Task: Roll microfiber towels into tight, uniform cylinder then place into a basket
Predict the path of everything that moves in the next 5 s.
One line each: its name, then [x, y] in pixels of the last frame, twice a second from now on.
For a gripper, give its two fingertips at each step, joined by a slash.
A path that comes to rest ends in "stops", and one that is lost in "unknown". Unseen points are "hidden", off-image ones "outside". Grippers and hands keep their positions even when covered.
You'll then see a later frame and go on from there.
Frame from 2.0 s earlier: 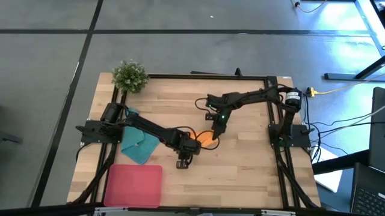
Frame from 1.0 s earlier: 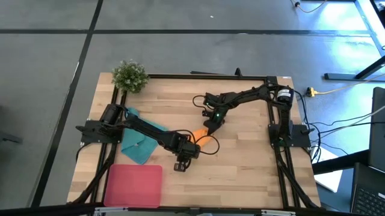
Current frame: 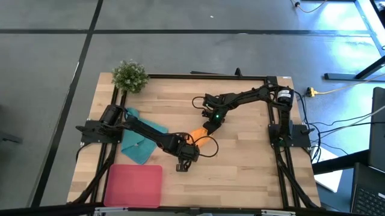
orange microfiber towel: [197, 139] [197, 139] [197, 139] [197, 139] [197, 139] [197, 139] [197, 138] [198, 136] [198, 136] [197, 134] [195, 130]
robot's left gripper: [188, 156]/[188, 156] [189, 155]/[189, 155] [185, 149]/[185, 149] [182, 152]/[182, 152] [182, 146]/[182, 146] [188, 155]/[188, 155] [190, 146]/[190, 146] [187, 137]/[187, 137] [184, 134]/[184, 134] stops
robot's right gripper: [210, 135]/[210, 134] [210, 135]/[210, 134] [210, 136]/[210, 135] [210, 136]/[210, 135] [210, 136]/[210, 135] [210, 136]/[210, 135] [210, 136]/[210, 135] [210, 136]/[210, 135] [210, 136]/[210, 135] [208, 131]/[208, 131] [208, 122]/[209, 122]

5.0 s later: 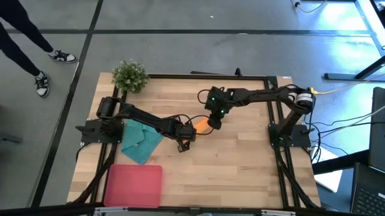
robot's left gripper: [183, 137]/[183, 137] [182, 137]/[182, 137] [182, 137]/[182, 137] [182, 138]/[182, 138] [182, 138]/[182, 138] [182, 138]/[182, 138] [182, 138]/[182, 138] [182, 138]/[182, 138] [183, 137]/[183, 138] [182, 134]/[185, 141] [177, 130]/[182, 143]
robot's right gripper: [208, 122]/[209, 122] [209, 123]/[209, 121] [208, 121]/[209, 116] [210, 127]/[209, 122] [206, 127]/[205, 123] [205, 127]/[204, 123] stops

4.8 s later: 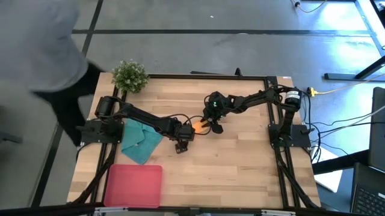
orange microfiber towel: [193, 130] [192, 129] [192, 129] [191, 129] [190, 129] [189, 129] [189, 129] [189, 131] [187, 131] [185, 132] [183, 135]
robot's left gripper: [179, 132]/[183, 143] [177, 130]/[182, 143] [178, 129]/[183, 143] [177, 128]/[183, 142] [186, 124]/[190, 139] [187, 123]/[191, 137] [187, 123]/[191, 136] [187, 127]/[189, 134] [188, 131]/[188, 131] [188, 132]/[188, 132] [183, 135]/[183, 135]
robot's right gripper: [202, 127]/[201, 122] [202, 127]/[201, 122] [202, 127]/[201, 122] [202, 127]/[201, 122] [202, 127]/[200, 122] [202, 127]/[200, 122] [202, 127]/[200, 122] [202, 127]/[200, 122] [201, 126]/[200, 121] [205, 123]/[204, 117] [219, 116]/[218, 111]

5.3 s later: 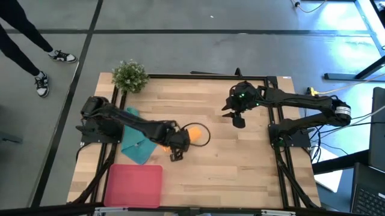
orange microfiber towel: [181, 139] [164, 158] [151, 175] [143, 184] [139, 188] [139, 189] [140, 191] [137, 194] [135, 195] stops
robot's left gripper: [181, 142]/[181, 142] [165, 159]/[165, 159] [152, 176]/[152, 176] [141, 186]/[141, 186] [138, 190]/[138, 190] [138, 192]/[138, 192] [138, 194]/[138, 194] [135, 196]/[135, 196] [134, 196]/[134, 197] [132, 196]/[132, 197] [132, 200]/[132, 201]

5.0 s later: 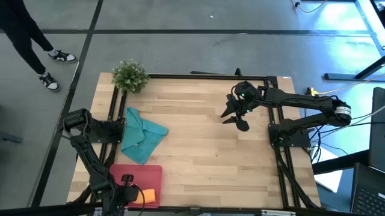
robot's left gripper: [132, 200]/[132, 201] [132, 199]/[131, 203] [132, 196]/[130, 205] [133, 194]/[129, 206] [133, 193]/[130, 206] [134, 188]/[133, 202] [138, 168]/[141, 180] [141, 147]/[147, 158] [141, 141]/[147, 150] stops
robot's right gripper: [223, 123]/[221, 118] [223, 123]/[221, 118] [223, 123]/[221, 118] [223, 123]/[221, 118] [223, 123]/[221, 118] [223, 123]/[221, 118] [223, 123]/[221, 118] [223, 123]/[221, 118] [222, 123]/[221, 117] [218, 119]/[216, 114] [203, 120]/[201, 114]

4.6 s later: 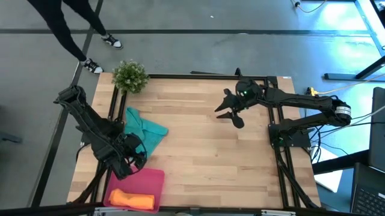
teal microfiber towel: [141, 136] [141, 136] [141, 136] [141, 136] [141, 136] [141, 136] [141, 136] [149, 135] [159, 133] [169, 131] [178, 130]
robot's left gripper: [140, 144]/[147, 152] [141, 143]/[148, 151] [139, 142]/[147, 150] [139, 143]/[146, 151] [139, 143]/[146, 151] [139, 142]/[146, 151] [139, 142]/[146, 151] [139, 142]/[146, 151] [139, 142]/[146, 150] [141, 139]/[148, 147] [147, 131]/[154, 139]
robot's right gripper: [217, 118]/[215, 112] [198, 120]/[196, 114] [175, 132]/[173, 126] [166, 139]/[163, 133] [166, 136]/[164, 130] [166, 134]/[166, 133] [167, 129]/[167, 129] [166, 128]/[166, 128] [176, 121]/[176, 121] [187, 114]/[187, 114] [194, 116]/[194, 116]

